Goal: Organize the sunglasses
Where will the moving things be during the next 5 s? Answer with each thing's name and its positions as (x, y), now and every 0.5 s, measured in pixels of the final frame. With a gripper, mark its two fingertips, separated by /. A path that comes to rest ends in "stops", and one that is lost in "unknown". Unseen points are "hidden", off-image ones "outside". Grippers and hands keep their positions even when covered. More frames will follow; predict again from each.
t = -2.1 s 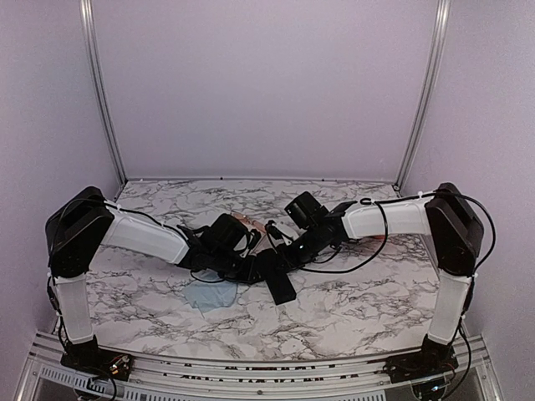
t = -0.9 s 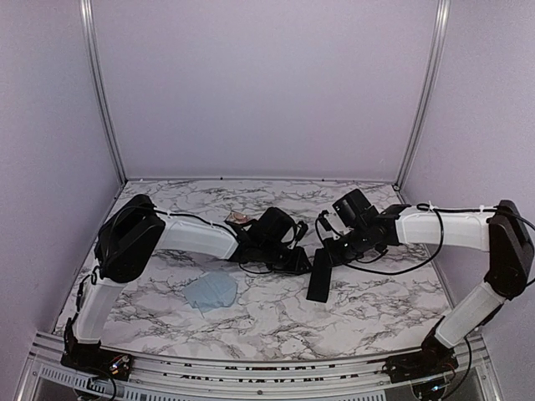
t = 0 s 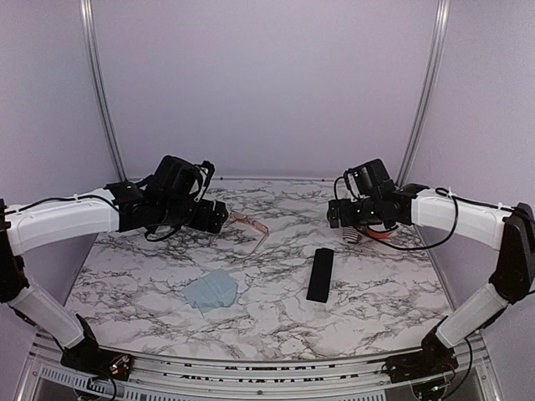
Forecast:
flag-print glasses case: (350, 228) (350, 228) (350, 228) (350, 228) (350, 227) (349, 226) (310, 200) (277, 209) (261, 189) (245, 163) (241, 151)
robot's left gripper: (196, 208)/(227, 216) (131, 193)/(167, 204) (133, 194)/(168, 204) (135, 195)/(169, 205) (136, 195)/(169, 205) (136, 195)/(169, 206) (143, 197)/(175, 208) (169, 208)/(197, 221) (202, 189)/(221, 195) (231, 174)/(240, 172) (236, 159)/(238, 155)
robot's right gripper: (329, 215)/(359, 214) (326, 220)/(354, 219) (330, 228)/(358, 225) (335, 228)/(364, 225) (337, 234)/(363, 231) (338, 232)/(356, 231) (311, 212)/(326, 210) (281, 232)/(291, 226) (274, 210)/(277, 204) (261, 190)/(259, 184) (253, 176)/(251, 170)

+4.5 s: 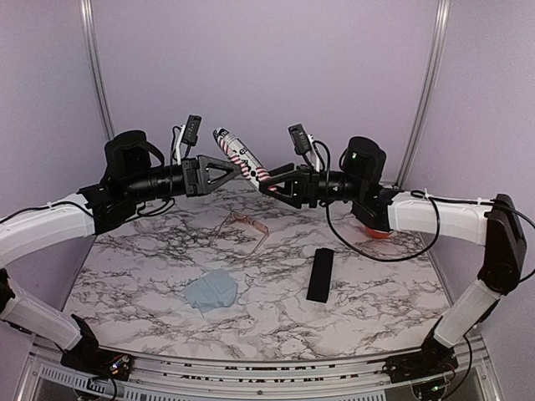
flag-print glasses case: (243, 161) (240, 150) (238, 143) (237, 141) (238, 139) (241, 138) (241, 139) (238, 145) (236, 149) (238, 159) (240, 183)
robot's left gripper: (233, 171)/(240, 169) (236, 159)/(239, 155) (236, 156)/(238, 150) (237, 155)/(238, 149) (236, 154)/(237, 151) (237, 154)/(237, 153) (237, 159)/(239, 155) (235, 160)/(239, 155) (238, 158)/(242, 156) (239, 164)/(243, 162) (236, 191)/(245, 191)
robot's right gripper: (260, 187)/(258, 180) (252, 175)/(250, 169) (250, 172)/(249, 165) (248, 170)/(247, 163) (248, 167)/(247, 161) (247, 168)/(247, 161) (246, 171)/(247, 165) (245, 174)/(245, 169) (243, 180)/(241, 177) (243, 188)/(243, 181) (251, 193)/(262, 181)

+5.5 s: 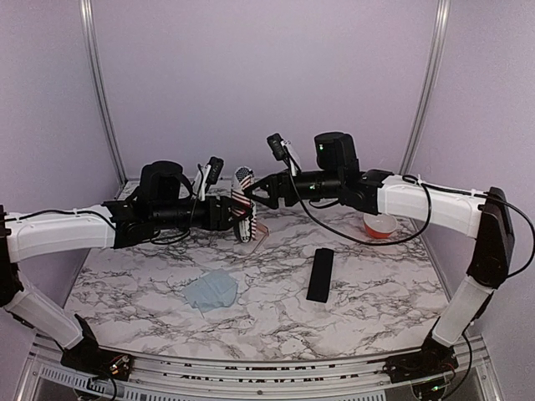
flag-print glasses case: (243, 205) (241, 206) (235, 210) (236, 212) (245, 216) (262, 237) (278, 264) (283, 272) (276, 271) (269, 270) (267, 270)
robot's left gripper: (237, 210)/(250, 211) (233, 212)/(247, 213) (226, 215)/(241, 216) (227, 218)/(242, 218) (234, 218)/(248, 218) (251, 233)/(264, 232) (273, 270)/(285, 265) (276, 276)/(287, 268) (268, 273)/(282, 264) (255, 274)/(274, 269) (245, 266)/(263, 265)
robot's right gripper: (246, 193)/(261, 186) (247, 194)/(263, 188) (244, 199)/(261, 194) (250, 206)/(269, 201) (258, 212)/(274, 208) (285, 226)/(302, 223) (295, 235)/(315, 231) (296, 239)/(317, 235) (296, 241)/(316, 237) stops

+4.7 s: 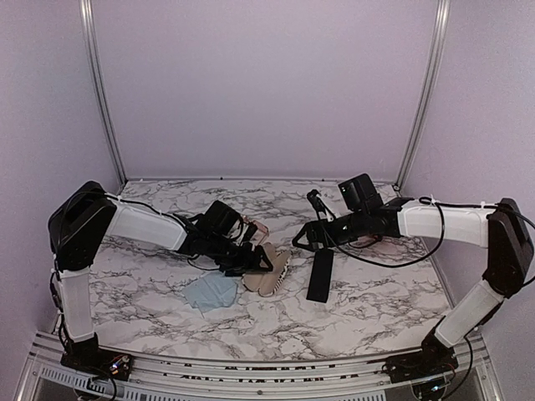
black glasses case: (320, 275) (320, 275) (320, 275) (312, 273) (303, 274) (294, 275) stops
robot's left gripper: (251, 273)/(271, 269) (245, 261)/(260, 260) (249, 256)/(259, 256) (250, 264)/(257, 265) (245, 276)/(250, 276) (252, 284)/(257, 282) (255, 287)/(263, 284) (241, 278)/(257, 275) (250, 261)/(256, 260) (250, 272)/(255, 271) (256, 277)/(261, 276)
robot's right gripper: (294, 243)/(314, 239) (306, 244)/(328, 241) (327, 262)/(344, 260) (313, 264)/(326, 263) (294, 269)/(306, 268) (288, 266)/(299, 269) (287, 264)/(299, 266) (294, 250)/(306, 252) (295, 246)/(308, 247) (295, 246)/(308, 246) (289, 246)/(302, 246)

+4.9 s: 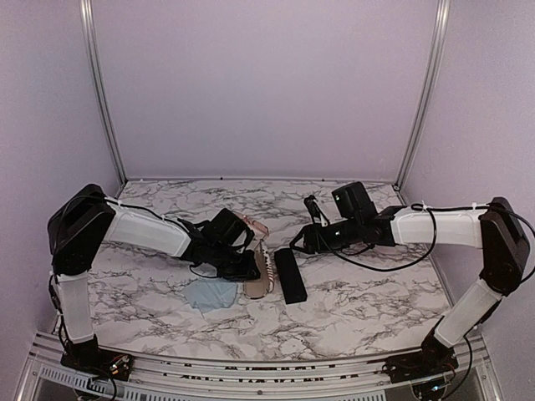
light blue cloth: (211, 291) (211, 291) (211, 291) (211, 291) (211, 291) (211, 291) (211, 291) (208, 291) (202, 293) (185, 302) (183, 303)
robot's left gripper: (254, 277)/(259, 276) (262, 276)/(267, 275) (265, 278)/(270, 278) (269, 264)/(274, 263) (222, 245)/(232, 245) (176, 276)/(186, 277) (179, 287)/(186, 288) (186, 288)/(188, 288) (176, 287)/(176, 287) (155, 298)/(155, 298) (152, 295)/(152, 295)
robot's right gripper: (290, 246)/(303, 246) (287, 246)/(300, 245) (288, 246)/(301, 245) (289, 244)/(302, 243) (277, 214)/(294, 210) (254, 228)/(269, 221) (231, 255)/(246, 242) (234, 258)/(249, 245) (225, 277)/(238, 263) (196, 333)/(204, 318) (187, 329)/(193, 316)

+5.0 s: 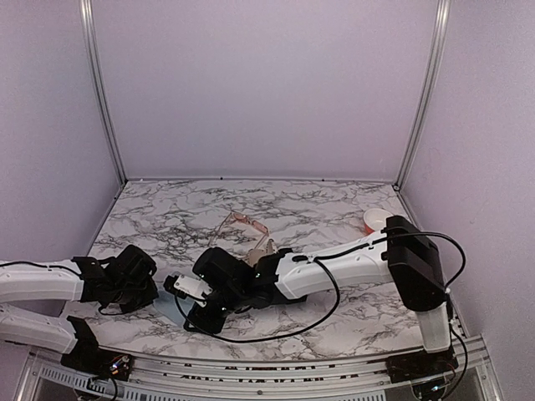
robot's left gripper: (151, 296)/(151, 296) (152, 295)/(152, 295) (154, 297)/(154, 297) (153, 298)/(154, 298) (153, 298)/(153, 298) (154, 298)/(154, 298) (158, 304)/(158, 304) (159, 297)/(159, 297) (158, 301)/(158, 301) (155, 306)/(155, 306) (155, 307)/(155, 307)
robot's right gripper: (187, 329)/(193, 316) (185, 331)/(189, 321) (180, 332)/(183, 321) (181, 328)/(184, 318) (180, 324)/(180, 321) (182, 318)/(182, 318) (197, 328)/(197, 328) (203, 320)/(203, 320) (198, 330)/(202, 316) (197, 332)/(199, 322) (194, 328)/(195, 323)

